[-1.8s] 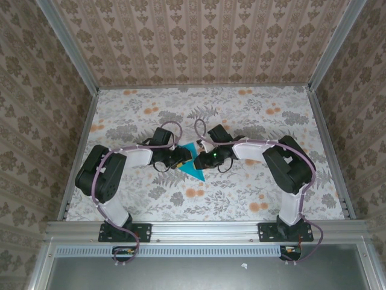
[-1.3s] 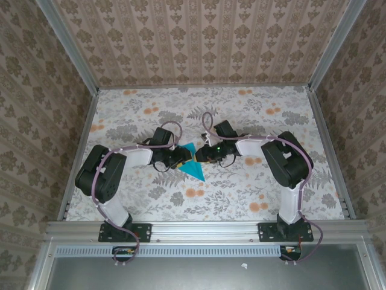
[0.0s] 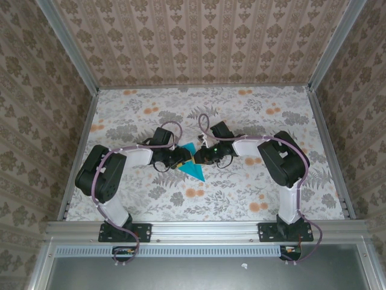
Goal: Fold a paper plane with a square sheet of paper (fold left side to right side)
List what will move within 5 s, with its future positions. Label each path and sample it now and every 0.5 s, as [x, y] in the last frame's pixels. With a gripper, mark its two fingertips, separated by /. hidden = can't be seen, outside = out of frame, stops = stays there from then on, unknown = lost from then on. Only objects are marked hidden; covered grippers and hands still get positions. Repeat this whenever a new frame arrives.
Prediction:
robot's left gripper: [184, 163]/[190, 160] [184, 163]/[190, 160] [183, 164]/[189, 160] [183, 164]/[189, 160] [183, 164]/[189, 160] [183, 164]/[189, 160] [183, 164]/[189, 160] [183, 164]/[189, 160] [182, 163]/[190, 159] [188, 153]/[191, 151] [190, 157]/[192, 156]

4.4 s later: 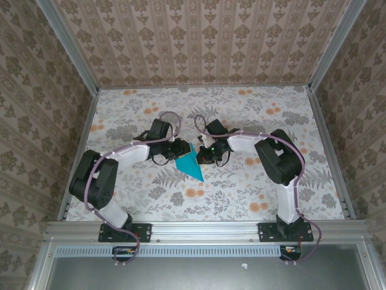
robot's left gripper: [187, 153]/[190, 151] [191, 156]/[193, 155] [188, 160]/[190, 158] stops
robot's right gripper: [198, 164]/[198, 164] [198, 164]/[198, 164] [197, 164]/[198, 164] [201, 158]/[204, 158] [193, 173]/[195, 173] [196, 174]/[199, 174] [198, 177]/[201, 176] [204, 182]/[205, 181] [213, 186]/[214, 186] [195, 171]/[196, 171] [198, 173]/[199, 173]

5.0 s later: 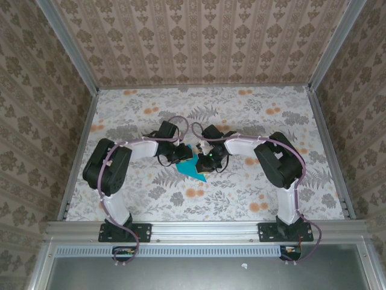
turquoise folded paper: [189, 162] [189, 162] [189, 162] [188, 162] [188, 162] [188, 162] [190, 161] [190, 161] [191, 161] [186, 139] [184, 127]
robot's left gripper: [187, 159]/[191, 158] [194, 164]/[194, 164] [194, 165]/[194, 165] [188, 160]/[188, 160] [178, 152]/[178, 152] [165, 145]/[168, 144] [168, 155]/[175, 151] [182, 160]/[190, 156] [189, 153]/[191, 152] [184, 132]/[184, 132] [184, 118]/[184, 118]
robot's right gripper: [198, 173]/[199, 173] [199, 173]/[199, 173] [199, 173]/[199, 173] [199, 173]/[199, 173] [199, 173]/[199, 173] [199, 174]/[199, 174] [199, 157]/[208, 157] [206, 155]/[217, 156] [209, 152]/[222, 155] [213, 141]/[222, 145] [194, 136]/[199, 138]

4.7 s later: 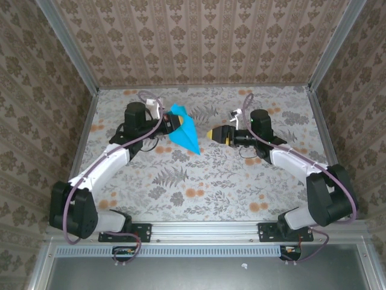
turquoise folded paper: [184, 128] [185, 127] [185, 126] [194, 127] [215, 131] [236, 134] [228, 142] [221, 158] [222, 163] [221, 164] [217, 164]
robot's left gripper: [182, 120]/[182, 120] [185, 117]/[185, 117] [185, 117]/[186, 117] [183, 120]/[187, 119] [148, 124]/[165, 122] [142, 140]/[160, 133] [144, 146]/[163, 140] [145, 147]/[163, 141] [149, 150]/[167, 144] [183, 162]/[200, 158] [206, 156]/[217, 153]
robot's right gripper: [207, 135]/[214, 139] [190, 135]/[193, 137] [193, 130]/[194, 131] [196, 133]/[196, 133] [218, 137]/[218, 137] [237, 136]/[238, 136] [228, 148]/[228, 148] [220, 162]/[221, 162] [213, 173]/[222, 165] [228, 165]/[249, 163] [237, 162]/[258, 164]

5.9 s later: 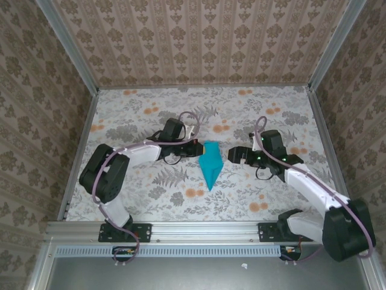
turquoise folded paper: [210, 164] [210, 166] [210, 169] [211, 171] [212, 172] [210, 170] [208, 170] [207, 170] [206, 169] stops
robot's left gripper: [204, 152]/[204, 152] [201, 158]/[201, 158] [201, 159]/[202, 159] [199, 159]/[203, 160] [186, 148]/[199, 154] [188, 166]/[202, 179] [198, 171]/[211, 185] [203, 175]/[215, 187] [203, 177]/[210, 184] [206, 180]/[208, 181] [203, 177]/[203, 177]
robot's right gripper: [229, 155]/[245, 158] [215, 155]/[224, 155] [214, 154]/[218, 154] [218, 152]/[218, 152] [221, 154]/[221, 154] [219, 152]/[219, 152] [218, 154]/[218, 154] [217, 154]/[217, 154] [216, 154]/[216, 154] [216, 154]/[216, 154] [223, 137]/[240, 141]

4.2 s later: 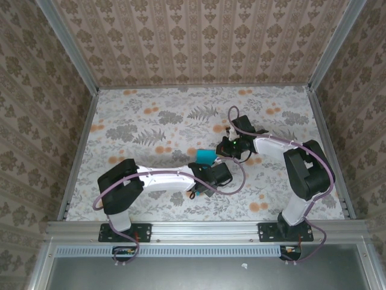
turquoise folded paper: [206, 169] [204, 169] [205, 165] [205, 162] [205, 159] [204, 158] [204, 158] [204, 159] [202, 160] stops
robot's left gripper: [205, 179]/[209, 183] [207, 180]/[207, 181] [202, 174]/[202, 174] [207, 171]/[207, 171] [208, 169]/[208, 169] [207, 166]/[207, 166] [208, 165]/[208, 165] [208, 165]/[208, 165] [205, 168]/[205, 168] stops
robot's right gripper: [216, 154]/[216, 154] [215, 152]/[219, 154] [233, 141]/[251, 146] [233, 150]/[250, 155] [229, 150]/[246, 156] [224, 148]/[239, 154] [218, 155]/[231, 160] [212, 156]/[224, 160] [209, 157]/[219, 161] [204, 157]/[213, 160] [202, 156]/[210, 159]

